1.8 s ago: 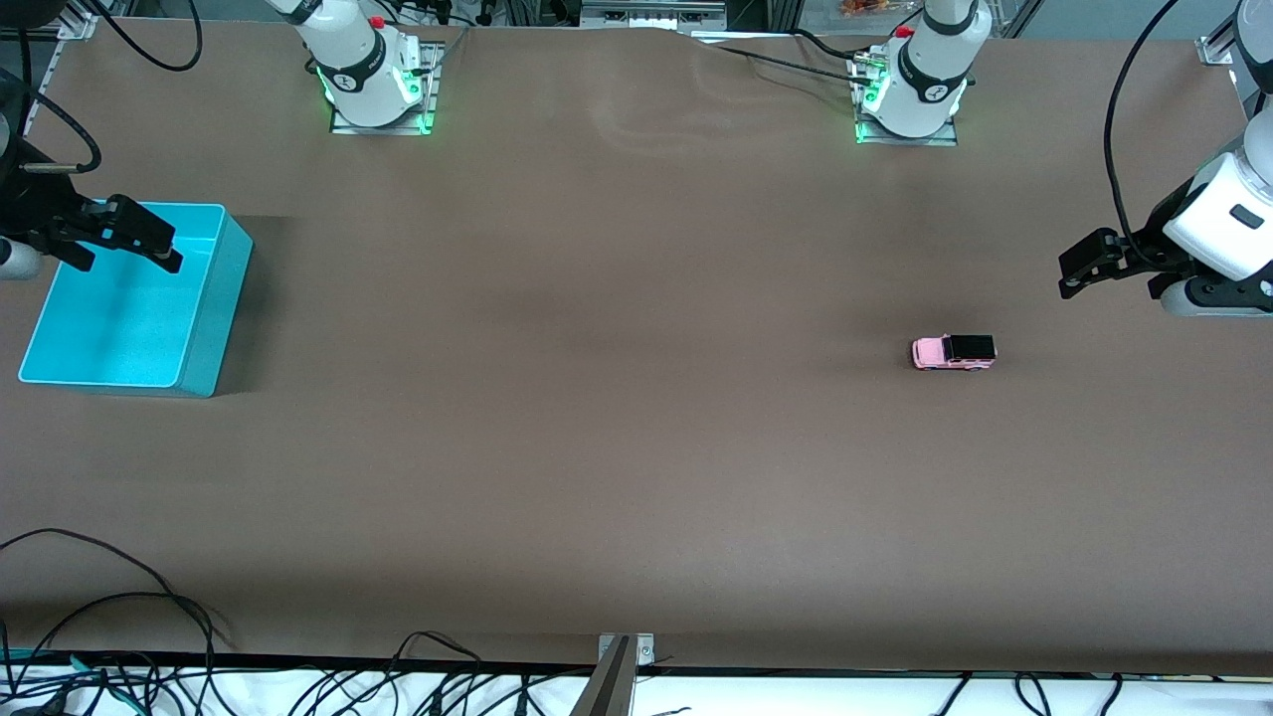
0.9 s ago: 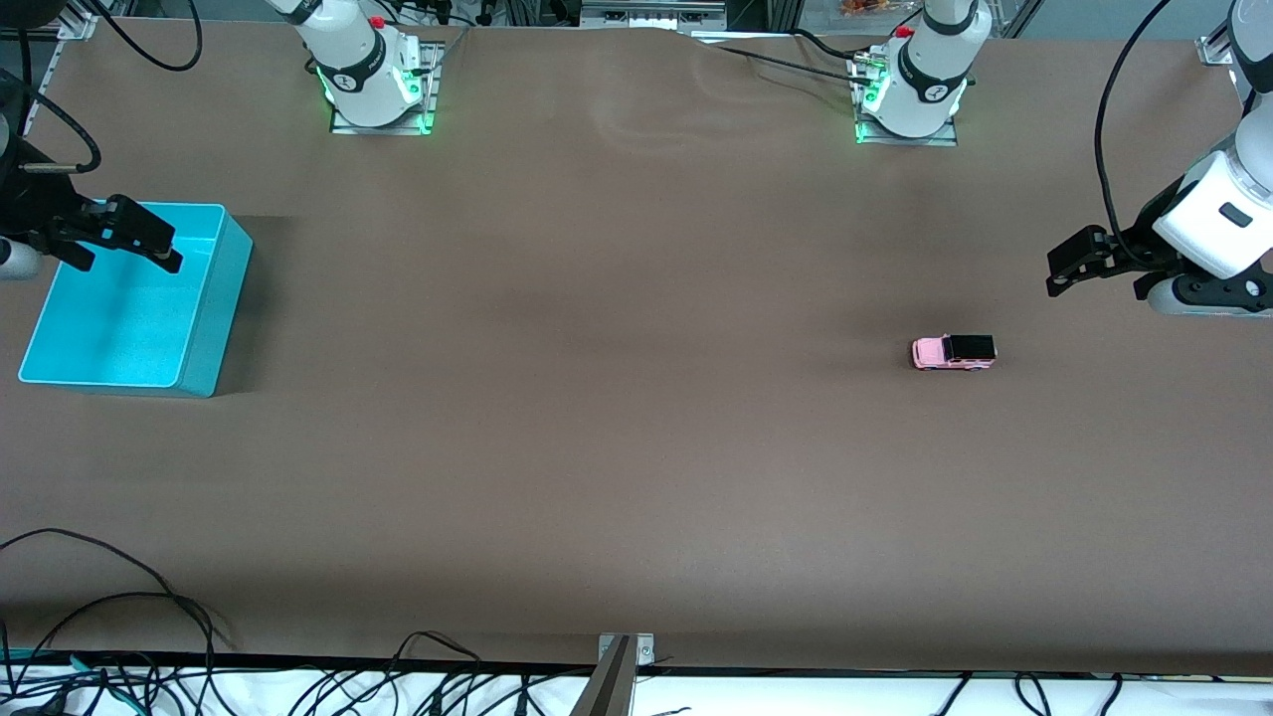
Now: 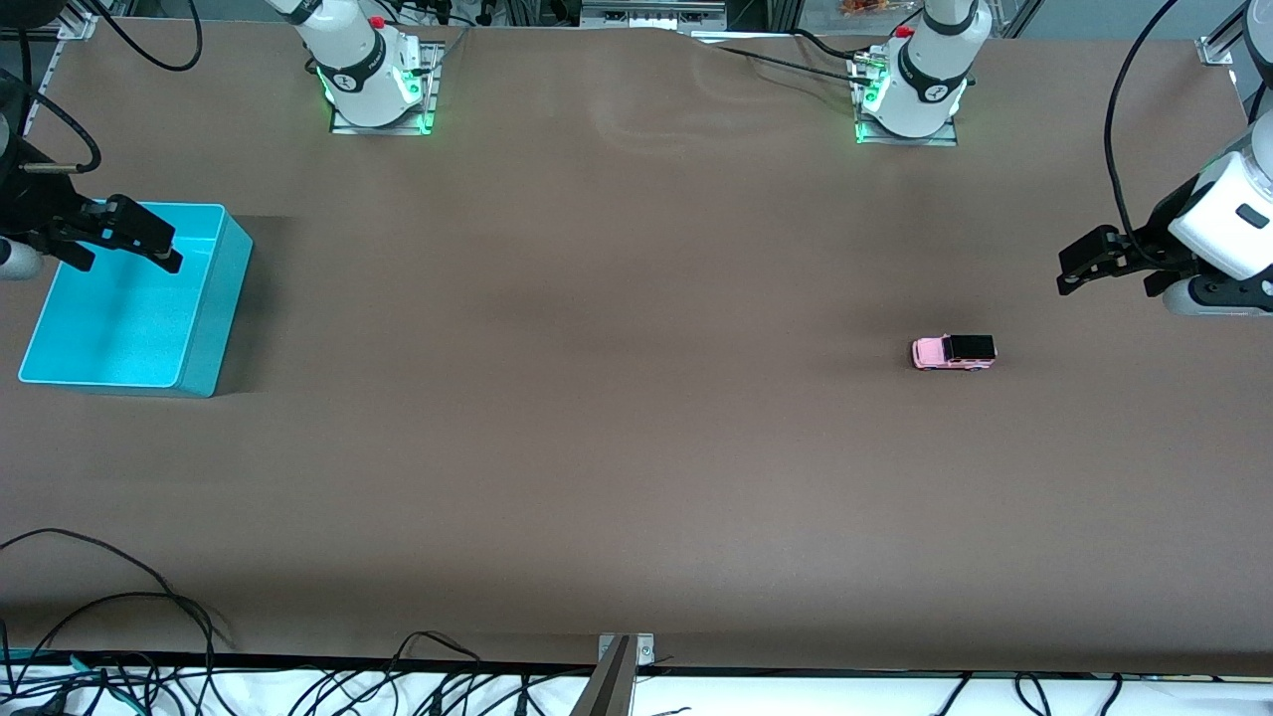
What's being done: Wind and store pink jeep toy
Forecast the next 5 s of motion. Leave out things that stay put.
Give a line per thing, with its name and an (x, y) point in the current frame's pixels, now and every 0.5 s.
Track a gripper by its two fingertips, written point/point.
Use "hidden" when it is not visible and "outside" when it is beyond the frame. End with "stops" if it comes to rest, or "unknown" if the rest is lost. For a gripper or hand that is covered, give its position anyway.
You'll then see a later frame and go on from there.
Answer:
robot's left gripper: (1064, 286)/(1144, 288) (1066, 284)/(1147, 285) (1070, 282)/(1150, 282) (1069, 282)/(1149, 283) (1072, 284)/(1150, 284) (1064, 287)/(1141, 287) (1066, 311)/(1139, 308) (1067, 330)/(1137, 323) (1041, 364)/(1103, 344) (1064, 368)/(1114, 334) (1054, 378)/(1093, 335)

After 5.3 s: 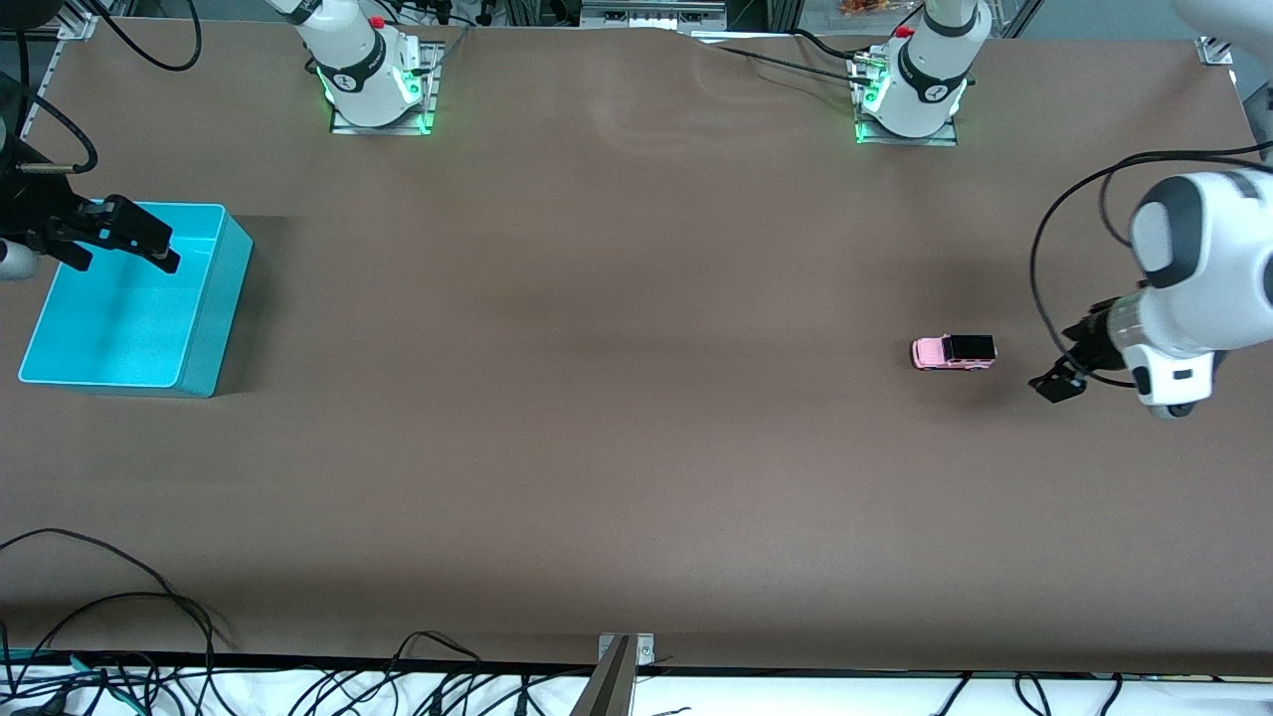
pink toy jeep: (955, 352) (955, 352) (955, 352) (955, 352) (955, 352) (964, 352) (980, 352) (1001, 353) (1025, 354) (1043, 355) (1057, 356)
robot's left gripper: (1034, 384)/(1064, 338) (992, 372)/(1009, 323) (979, 370)/(978, 321) (965, 374)/(956, 326) (951, 367)/(946, 337) (953, 367)/(947, 337) (969, 367)/(963, 338) (1003, 366)/(996, 337) (1026, 367)/(1020, 338) (1051, 369)/(1044, 339) (1061, 369)/(1055, 340)

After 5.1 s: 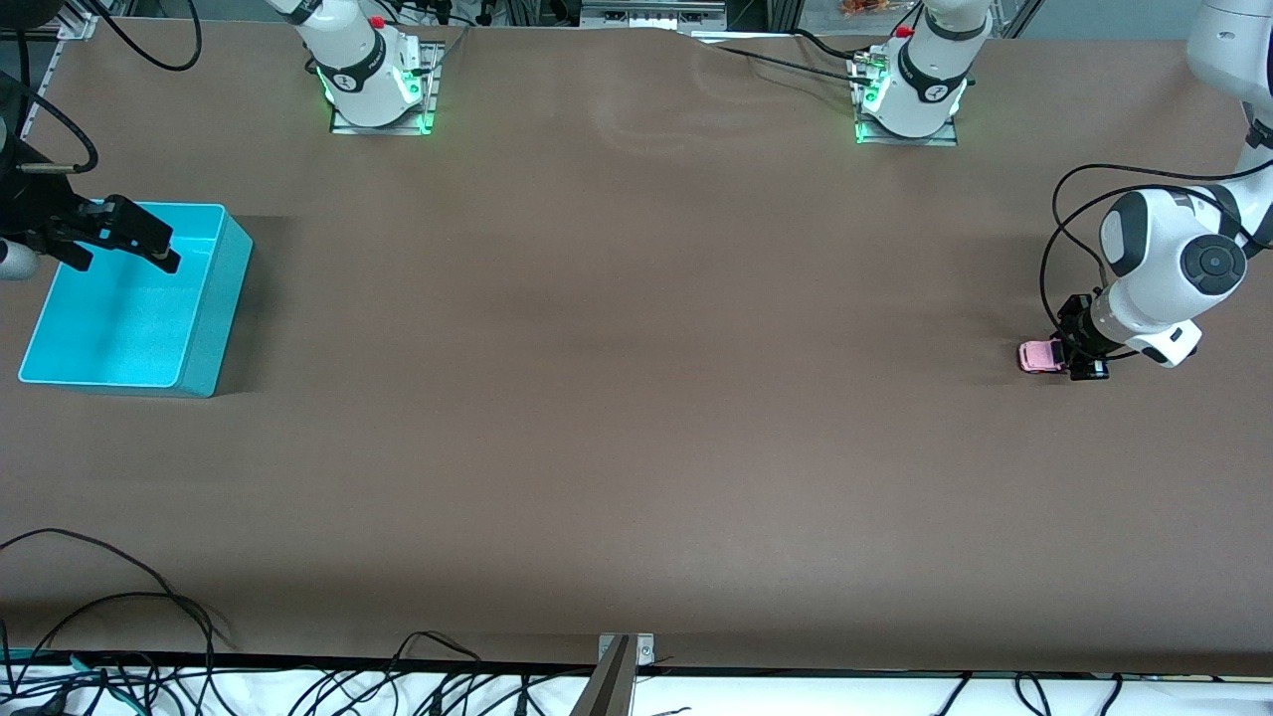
pink toy jeep: (1060, 356) (1076, 356) (1078, 356) (1048, 355) (987, 352) (920, 347) (855, 343) (790, 338) (744, 334) (726, 332) (722, 332)
robot's left gripper: (1061, 370)/(1055, 340) (1077, 371)/(1072, 342) (1086, 372)/(1081, 343) (1100, 379)/(1093, 330) (1149, 348)/(1151, 293) (1134, 329)/(1165, 284) (1125, 291)/(1183, 258) (1091, 280)/(1161, 259) (1107, 267)/(1182, 251) stops
robot's right gripper: (91, 264)/(172, 266) (91, 264)/(172, 266) (91, 264)/(172, 266) (91, 264)/(172, 266) (91, 264)/(172, 266) (91, 264)/(172, 266) (91, 264)/(172, 266) (91, 264)/(172, 266) (91, 264)/(172, 266) (116, 282)/(193, 284) (116, 309)/(192, 313)

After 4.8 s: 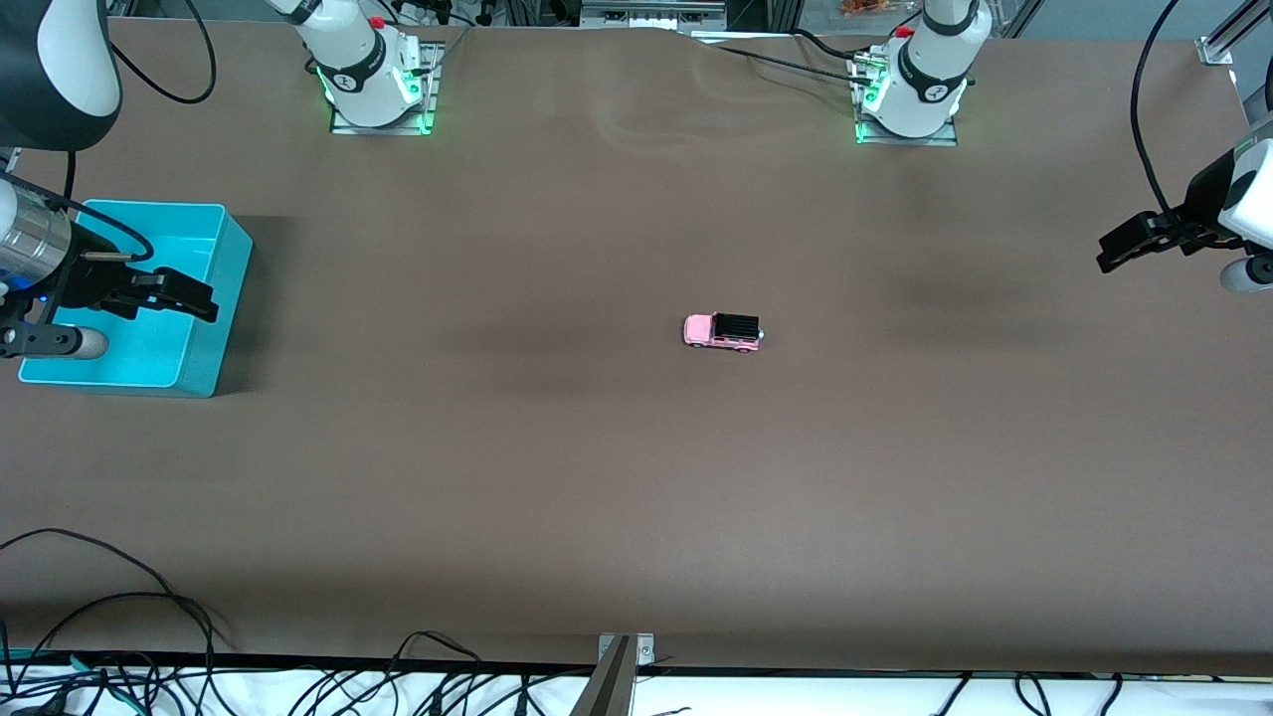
robot's left gripper: (1104, 263)/(1179, 248) (1113, 260)/(1189, 243) (1117, 228)/(1199, 219) (1112, 233)/(1190, 227) (1110, 240)/(1188, 235) (1099, 252)/(1178, 247) (1092, 264)/(1170, 259) stops
robot's right gripper: (137, 312)/(210, 314) (102, 305)/(178, 311) (104, 302)/(177, 314) (122, 300)/(190, 321) (281, 317)/(335, 344) (458, 312)/(500, 354) (574, 302)/(597, 354) (681, 311)/(680, 364) (724, 307)/(717, 357) (733, 296)/(728, 344) (728, 314)/(724, 350)

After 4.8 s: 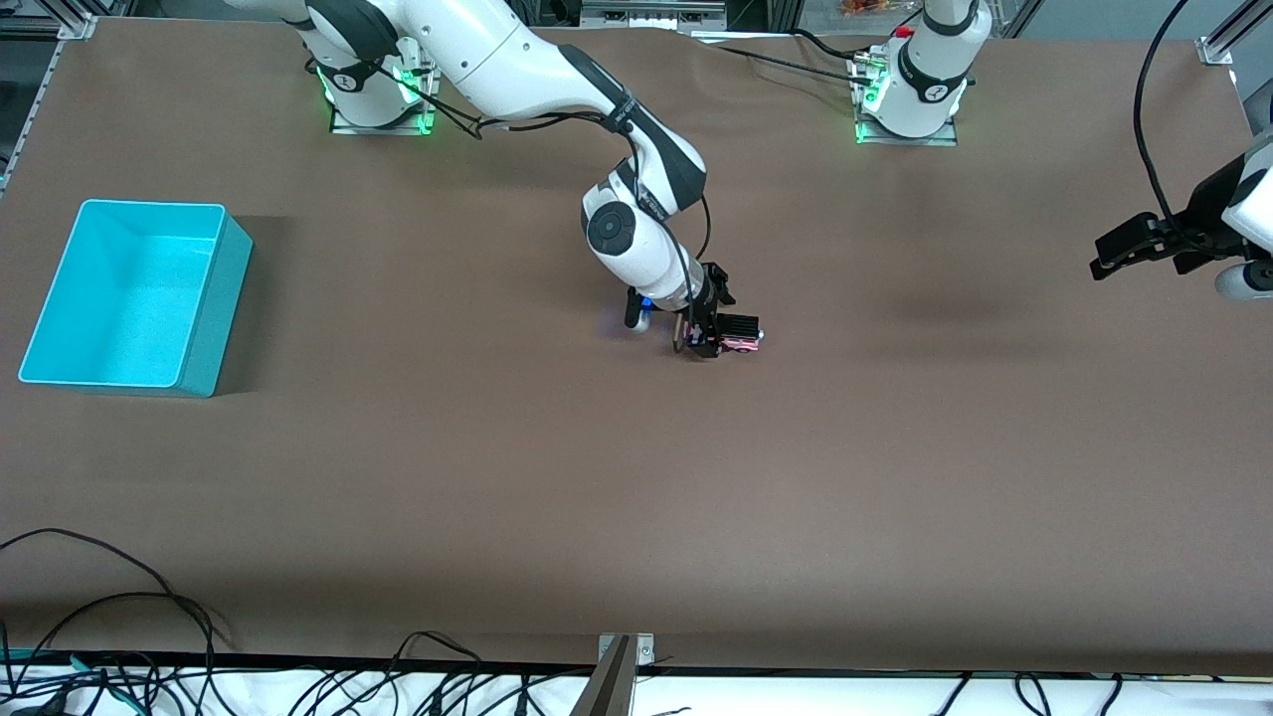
pink toy jeep: (722, 332) (718, 338) (696, 344) (639, 364) (558, 367) (478, 366) (398, 364) (301, 357) (210, 323) (152, 302) (149, 298)
robot's left gripper: (1097, 271)/(1174, 266) (1097, 272)/(1175, 267) (1093, 272)/(1170, 268) (1090, 269)/(1169, 270) (1080, 268)/(1159, 271) (1076, 268)/(1156, 272) stops
robot's right gripper: (730, 306)/(724, 350) (726, 327)/(723, 352) (702, 331)/(701, 357) (642, 348)/(644, 376) (558, 359)/(564, 389) (477, 335)/(491, 365) (388, 344)/(403, 373) (287, 336)/(308, 364) (193, 305)/(219, 330) (132, 286)/(160, 304) (117, 279)/(145, 290)

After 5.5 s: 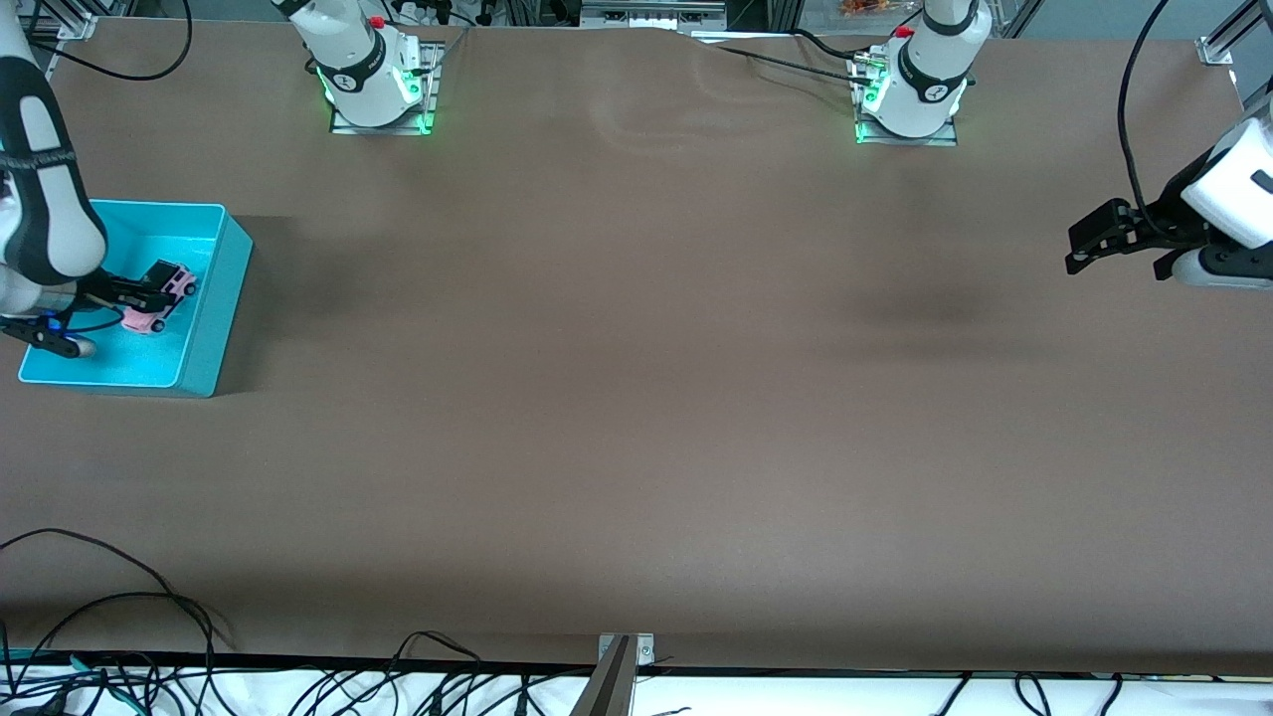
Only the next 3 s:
robot's left gripper: (1072, 266)/(1154, 271) (1087, 227)/(1176, 235) (1097, 206)/(1187, 216) (1081, 199)/(1168, 202) (1076, 200)/(1165, 210) (1088, 203)/(1178, 212) (1090, 206)/(1179, 214)
robot's right gripper: (145, 287)/(169, 297) (132, 290)/(168, 305) (56, 274)/(113, 293) (84, 297)/(157, 304) (156, 290)/(231, 285) (153, 256)/(228, 250) (109, 243)/(186, 240)

